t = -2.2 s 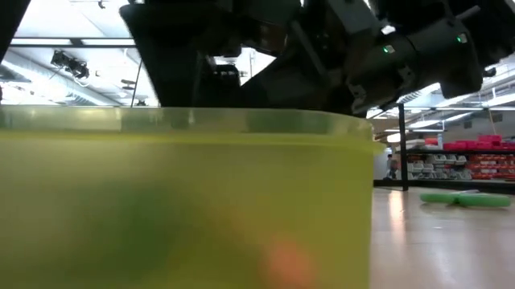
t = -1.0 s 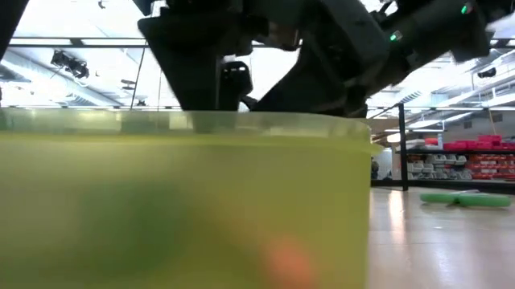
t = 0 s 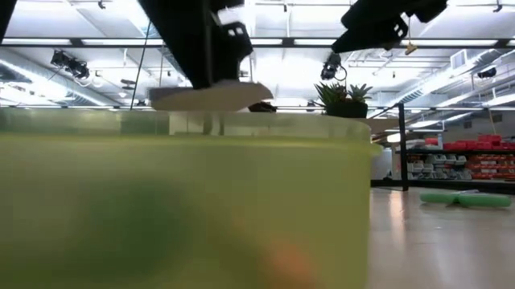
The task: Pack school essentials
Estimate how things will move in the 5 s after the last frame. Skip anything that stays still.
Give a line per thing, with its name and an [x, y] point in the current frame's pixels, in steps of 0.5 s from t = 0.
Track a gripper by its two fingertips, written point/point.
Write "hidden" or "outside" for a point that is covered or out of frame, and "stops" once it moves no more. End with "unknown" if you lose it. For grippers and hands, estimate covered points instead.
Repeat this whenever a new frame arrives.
small paper notebook: [211, 97] [206, 94] [165, 98] hidden [233, 117] hidden hidden hidden hidden hidden hidden
robot's left gripper: [231, 109]/[204, 86] [230, 88]/[210, 86] [201, 105]/[157, 82] [211, 122]/[170, 116] [231, 116]/[190, 121] [233, 112]/[185, 116] [222, 121]/[188, 120] [231, 121]/[201, 133] [262, 128]/[239, 143] [281, 110]/[274, 117] [315, 128]/[318, 135]
robot's right gripper: [342, 28]/[332, 53] [285, 52]/[294, 87] [261, 62]/[275, 109] [226, 102]/[249, 131] [207, 91]/[229, 121] [201, 136]/[223, 157] [230, 131]/[246, 144] [285, 98]/[292, 104] [376, 119]/[368, 130] [410, 143]/[394, 143] [387, 115]/[379, 115]

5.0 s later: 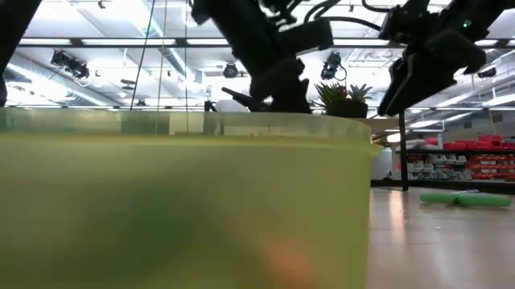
green-handled scissors: [465, 199] [465, 199] [465, 199] [465, 199] [465, 199] [467, 201] [455, 201] [456, 201] [460, 202] [461, 202] [439, 184]
robot's left gripper: [315, 128]/[318, 135] [327, 77]/[340, 65] outside [265, 6]/outside [223, 46]/[225, 39] [193, 28]/[194, 22] [188, 21]/[189, 16] stops
robot's right gripper: [387, 115]/[379, 115] [377, 54]/[373, 81] [401, 33]/[385, 63] [399, 92]/[379, 107] [447, 158]/[406, 160] [500, 196]/[437, 192] [485, 194]/[420, 188] [474, 190]/[424, 186] [469, 207]/[435, 203] [469, 214]/[446, 211] [460, 206]/[436, 203]

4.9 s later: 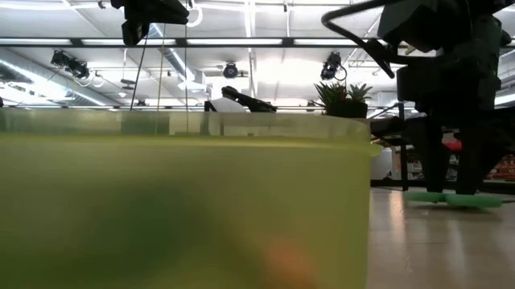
green-handled scissors: [454, 199] [380, 125] [318, 83] [287, 83] [264, 88] [239, 83] [222, 71] [218, 67] [235, 97] [228, 118] hidden
robot's left gripper: [188, 21]/[189, 14] [185, 16]/[186, 8] [171, 17]/[171, 12] [177, 24]/[178, 21] [176, 15]/[177, 12] outside outside outside outside stops
robot's right gripper: [458, 206]/[435, 203] [394, 143]/[376, 144] [280, 53]/[281, 60] [265, 72]/[269, 77] [251, 79]/[258, 88] [229, 77]/[239, 90] [181, 53]/[194, 68] [206, 72]/[224, 89] [226, 99]/[245, 113] [213, 130]/[234, 144] [213, 133]/[239, 150]

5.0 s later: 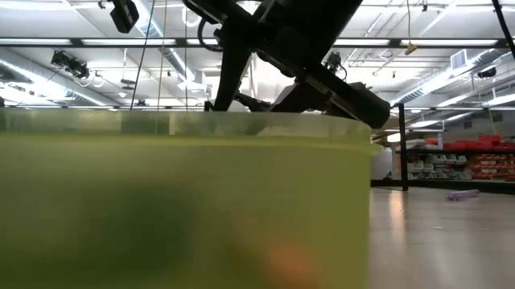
robot's left gripper: outside outside outside outside outside [163, 17]/[163, 16] [164, 21]/[164, 20] [167, 14]/[167, 11] [172, 0]/outside [174, 6]/[174, 3] [174, 5]/[174, 1]
robot's right gripper: [213, 133]/[239, 150] [211, 129]/[246, 151] [299, 80]/[328, 94] [407, 111]/[417, 120] [419, 148]/[422, 154] [417, 147]/[418, 151] [412, 144]/[412, 149] [406, 143]/[405, 147] [418, 141]/[418, 148] [424, 148]/[422, 156] [357, 131]/[356, 137]

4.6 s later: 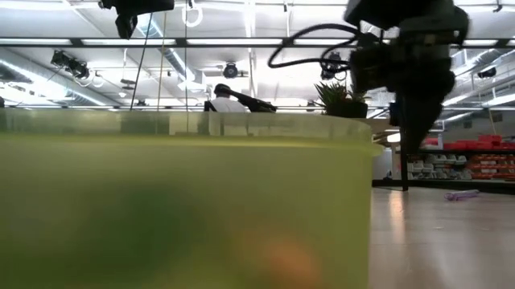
light purple pen: [462, 195] [462, 195] [462, 195] [462, 195] [462, 195] [462, 195] [462, 195] [460, 195] [456, 194] [446, 185] [405, 140]
robot's right gripper: [411, 145]/[410, 153] [355, 130]/[354, 136] [368, 138]/[364, 142] [386, 148]/[376, 151] [443, 174]/[421, 176] [469, 187]/[444, 190] [478, 188]/[454, 190] [478, 196]/[456, 196] [468, 198]/[458, 198] [463, 197]/[457, 197] [433, 153]/[428, 154]

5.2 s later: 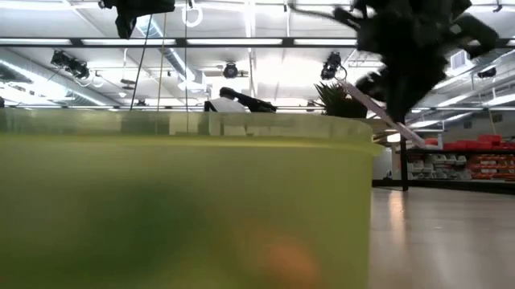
translucent yellow-green plastic box: [186, 201] [186, 201] [186, 201] [186, 201] [186, 201] [195, 201] [199, 201] stops
light purple pen: [381, 113] [308, 79] [258, 52] [249, 111] [293, 115] hidden hidden hidden hidden hidden hidden
robot's left gripper: [175, 8]/[175, 2] [174, 15]/[175, 10] [174, 15]/[174, 10] [173, 16]/[174, 12] [173, 16]/[174, 12] [172, 22]/[172, 18] [171, 24]/[171, 21] stops
robot's right gripper: [397, 124]/[393, 126] [310, 78]/[311, 84] [252, 56]/[259, 65] [246, 119]/[257, 127] [267, 132]/[287, 144] [250, 117]/[301, 148] [270, 111]/[301, 127] [270, 136]/[291, 143] [263, 146]/[291, 156] [257, 144]/[285, 158] [212, 135]/[239, 147]

